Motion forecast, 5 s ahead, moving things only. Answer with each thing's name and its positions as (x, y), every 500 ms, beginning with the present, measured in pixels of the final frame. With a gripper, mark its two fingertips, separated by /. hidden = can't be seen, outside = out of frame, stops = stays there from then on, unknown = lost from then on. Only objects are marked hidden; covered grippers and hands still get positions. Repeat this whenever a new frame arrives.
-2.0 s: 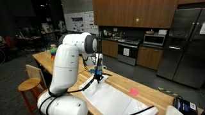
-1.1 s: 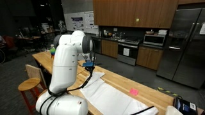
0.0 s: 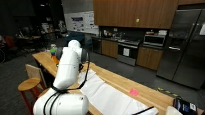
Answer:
white cloth with black trim: (111, 97) (109, 96) (107, 95) stops
gripper: (81, 73)/(81, 73) (78, 73)/(78, 73) (76, 67)/(76, 67) (77, 66)/(75, 66) (85, 66)/(80, 67) (91, 66)/(85, 66) (94, 68)/(88, 67) (94, 70)/(89, 69) (94, 71)/(89, 71) (96, 72)/(92, 73) (95, 72)/(90, 73)

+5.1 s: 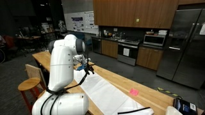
gripper: (94, 73)/(90, 74) (93, 80)/(90, 80) (93, 80)/(89, 79) (89, 78)/(86, 75) (90, 77)/(89, 73) (88, 81)/(87, 78) (88, 86)/(86, 84) (89, 86)/(86, 85) (90, 87)/(86, 87) (95, 84)/(90, 87) (101, 79)/(95, 84)

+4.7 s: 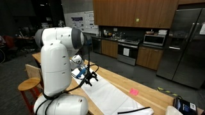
gripper: (97, 82)/(91, 86) (102, 78)/(97, 84) (106, 81)/(99, 86) (109, 84)/(102, 88) (108, 83)/(101, 87) (106, 77)/(102, 84) (109, 68)/(106, 75) (117, 66)/(111, 72) (120, 70)/(113, 75) (122, 72)/(114, 76) (144, 94)/(132, 92)

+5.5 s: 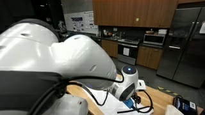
gripper: (139, 103)/(129, 95) (127, 105)/(121, 94) (121, 113)/(117, 101) (126, 112)/(119, 102) (131, 113)/(122, 107) outside/(116, 109) outside/(122, 107) (129, 113)/(121, 105) outside/(119, 106) outside/(120, 109) (126, 114)/(125, 112)

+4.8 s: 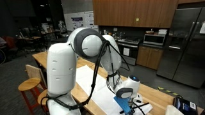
gripper: outside/(123, 111) (127, 113)/(126, 113) outside outside outside (143, 112)/(134, 106) (128, 97)/(118, 94) (122, 97)/(113, 94) (119, 97)/(115, 96) (120, 96)/(120, 96) (123, 92)/(123, 92)

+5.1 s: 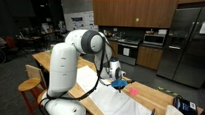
gripper: (122, 92)/(122, 92) (112, 90)/(112, 90) (113, 90)/(113, 90) (114, 91)/(114, 91) stops

